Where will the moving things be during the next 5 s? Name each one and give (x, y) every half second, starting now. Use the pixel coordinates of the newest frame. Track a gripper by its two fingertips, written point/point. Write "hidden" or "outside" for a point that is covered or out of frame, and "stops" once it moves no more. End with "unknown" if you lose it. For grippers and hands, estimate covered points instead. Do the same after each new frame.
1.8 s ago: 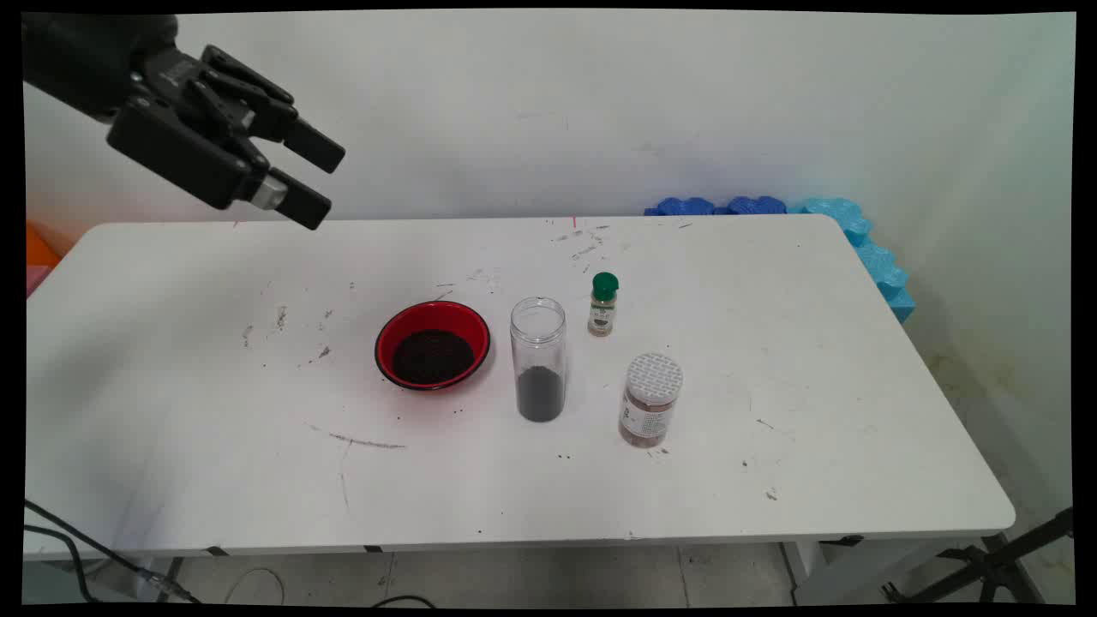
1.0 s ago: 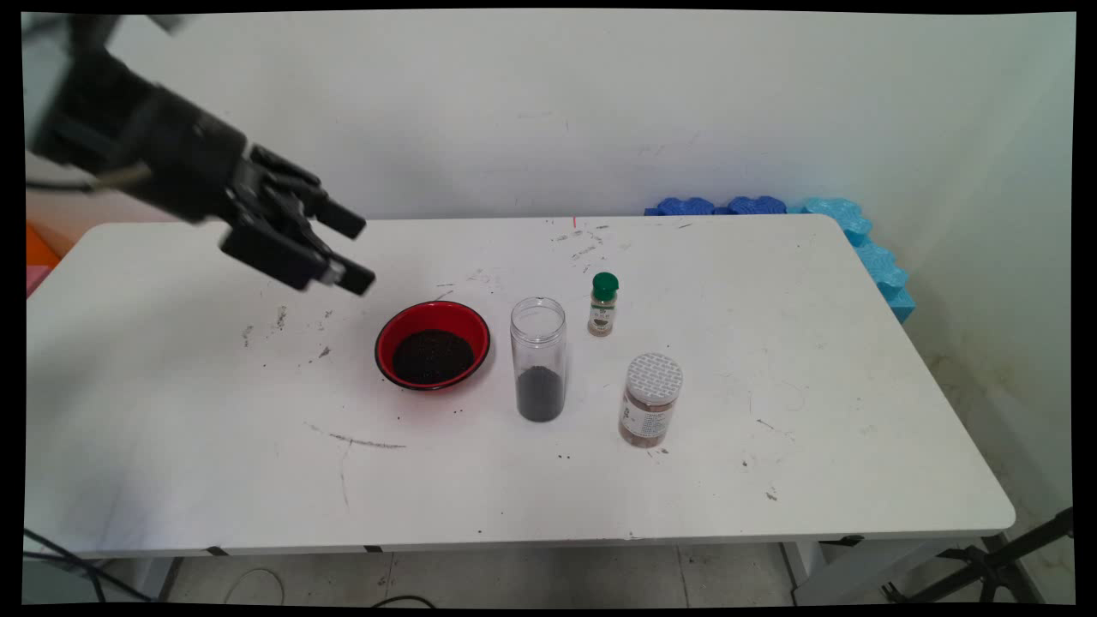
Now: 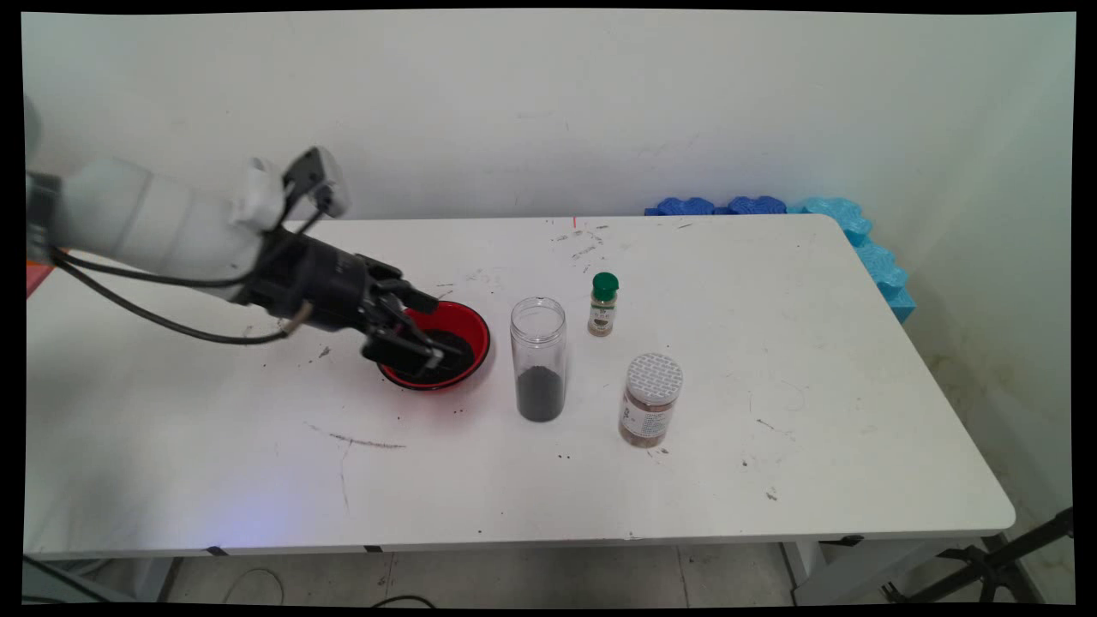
tall clear jar with dark grains: (538, 360) (538, 360) (538, 360) (538, 360) (540, 360) (520, 355) (485, 347) (450, 338) (418, 326) stops
black two-finger gripper: (459, 362)/(435, 307) (502, 366)/(478, 312) (530, 367)/(508, 316) (547, 366)/(525, 317) (552, 363)/(534, 321) (531, 357)/(517, 317) (494, 348)/(483, 304) (457, 340)/(448, 292) (421, 324)/(420, 274) (405, 314)/(408, 265) (415, 312)/(415, 268)

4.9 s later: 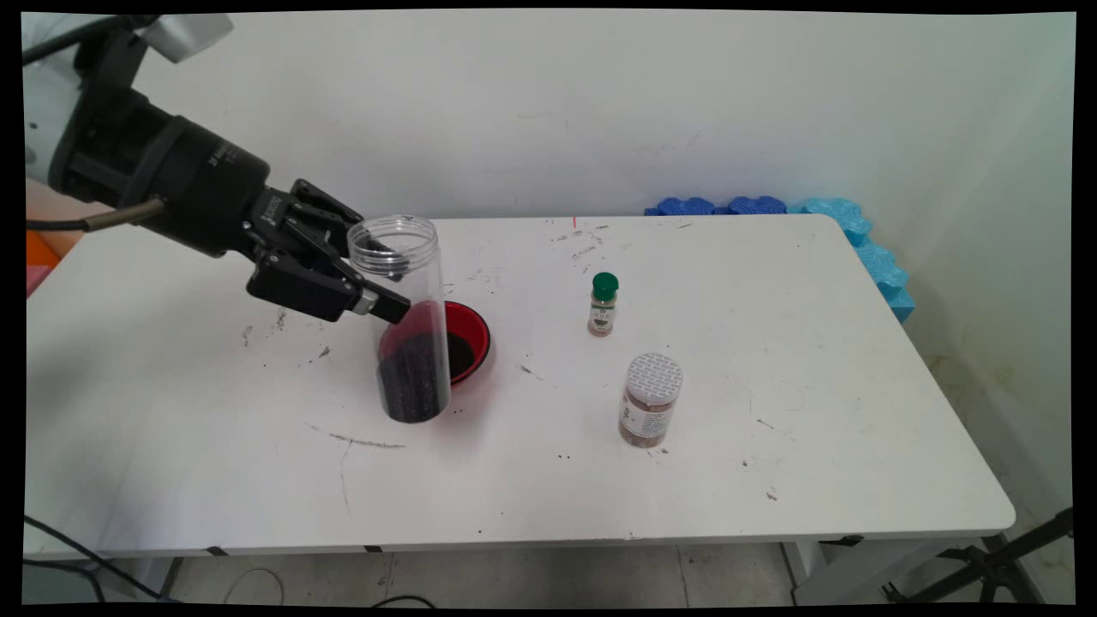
tall clear jar with dark grains: (403, 317) (432, 332) (460, 345) (474, 347) (490, 347) (505, 330) (512, 314) (506, 305) (499, 306) (493, 309) (490, 305)
black two-finger gripper: (406, 312)/(408, 264) (440, 313)/(434, 279) (471, 313)/(457, 292) (484, 305)/(464, 295) (497, 295)/(471, 300) (507, 274)/(477, 304) (510, 258)/(479, 303) (502, 254)/(473, 301) (491, 258)/(464, 310) (480, 264)/(458, 319) (475, 266)/(458, 322)

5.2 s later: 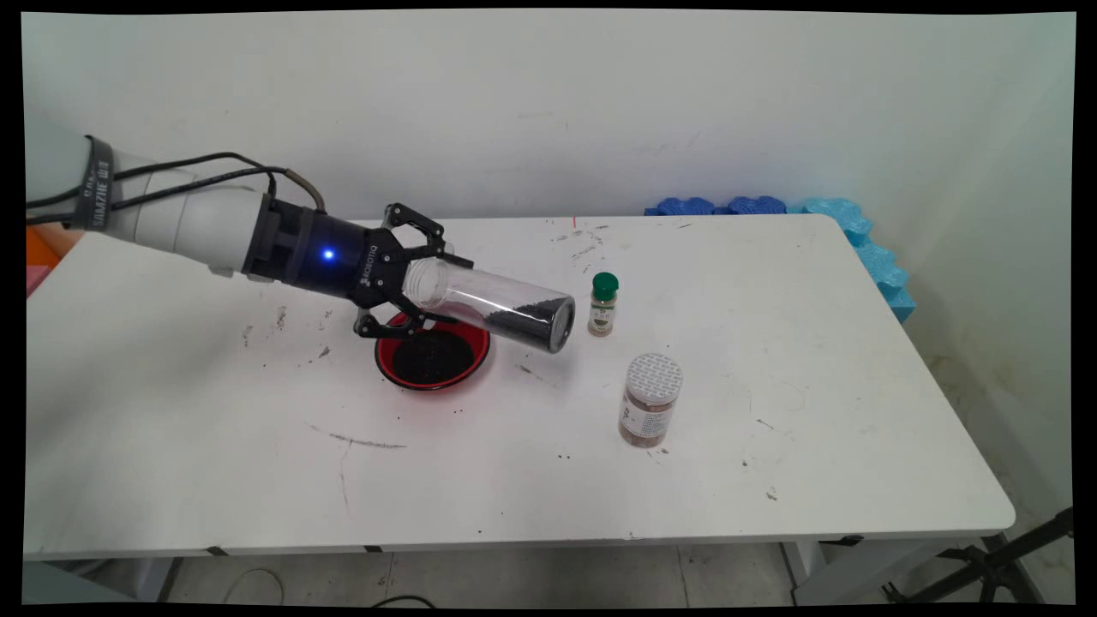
tall clear jar with dark grains: (488, 303) (485, 296) (485, 282) (483, 266) (482, 252) (482, 240) (484, 229) (488, 218) (491, 208) (494, 198) (497, 188)
black two-finger gripper: (473, 266)/(458, 322) (466, 262)/(456, 320) (462, 252)/(456, 308) (458, 239)/(458, 293) (454, 229)/(459, 280) (452, 221)/(460, 270) (451, 213)/(462, 262) (454, 207)/(466, 255) (457, 201)/(470, 247) (459, 193)/(473, 239) (461, 186)/(475, 231)

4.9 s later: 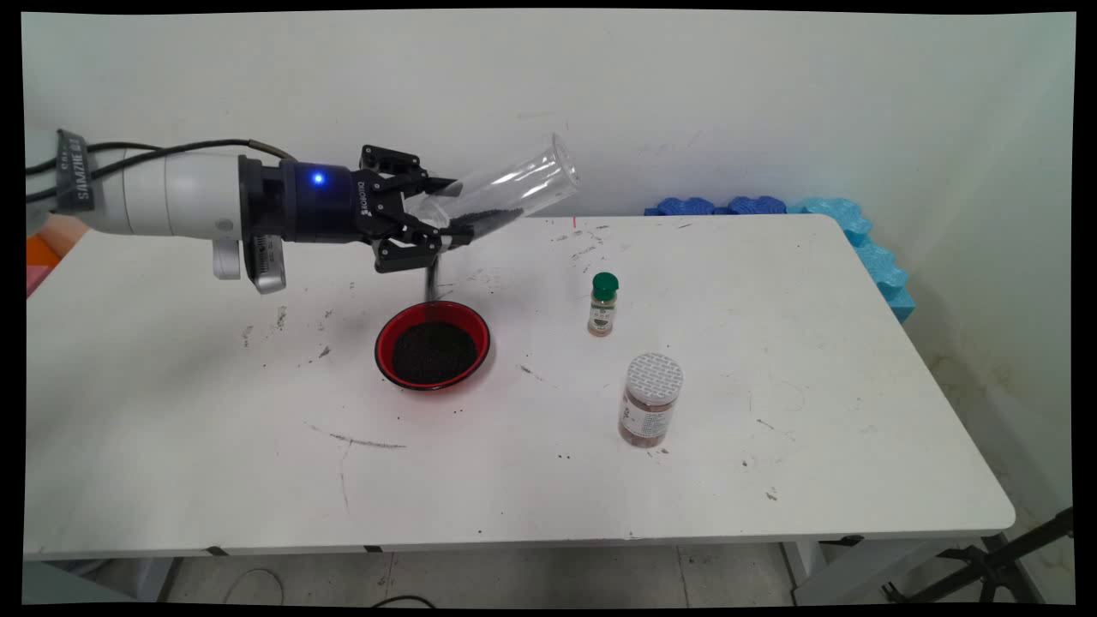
tall clear jar with dark grains: (497, 189) (497, 181) (494, 174) (492, 168) (494, 159) (498, 150) (500, 142) (502, 139) (500, 143) (497, 155) (491, 178)
black two-finger gripper: (461, 187)/(475, 231) (460, 181)/(475, 227) (456, 176)/(472, 220) (455, 169)/(470, 215) (455, 162)/(471, 209) (457, 154)/(473, 202) (459, 146)/(477, 195) (461, 142)/(478, 192) (459, 145)/(475, 194) (458, 149)/(471, 201) (460, 159)/(467, 217)

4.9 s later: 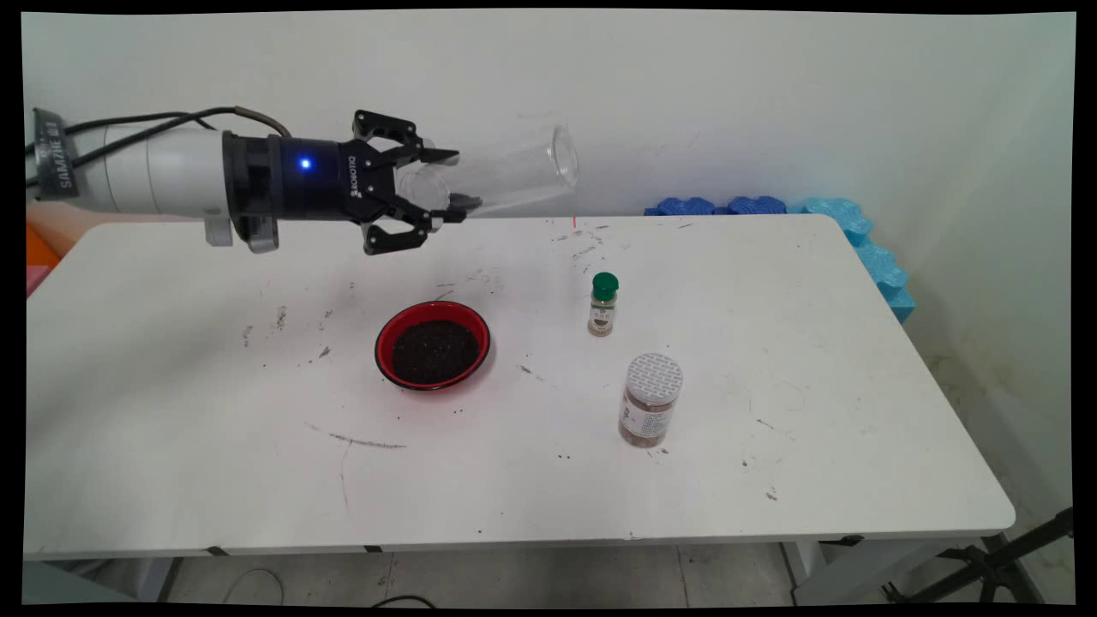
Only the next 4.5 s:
tall clear jar with dark grains: (492, 173) (487, 210) (485, 239) (497, 245) (510, 235) (519, 220) (524, 214) (529, 249) (535, 284) (541, 320)
black two-finger gripper: (459, 156)/(468, 214) (465, 177)/(461, 236) (471, 192)/(456, 248) (486, 193)/(464, 238) (506, 188)/(482, 215) (523, 182)/(500, 190) (532, 189)/(513, 177) (537, 228)/(520, 203) (542, 267)/(526, 230) (550, 317)/(536, 277)

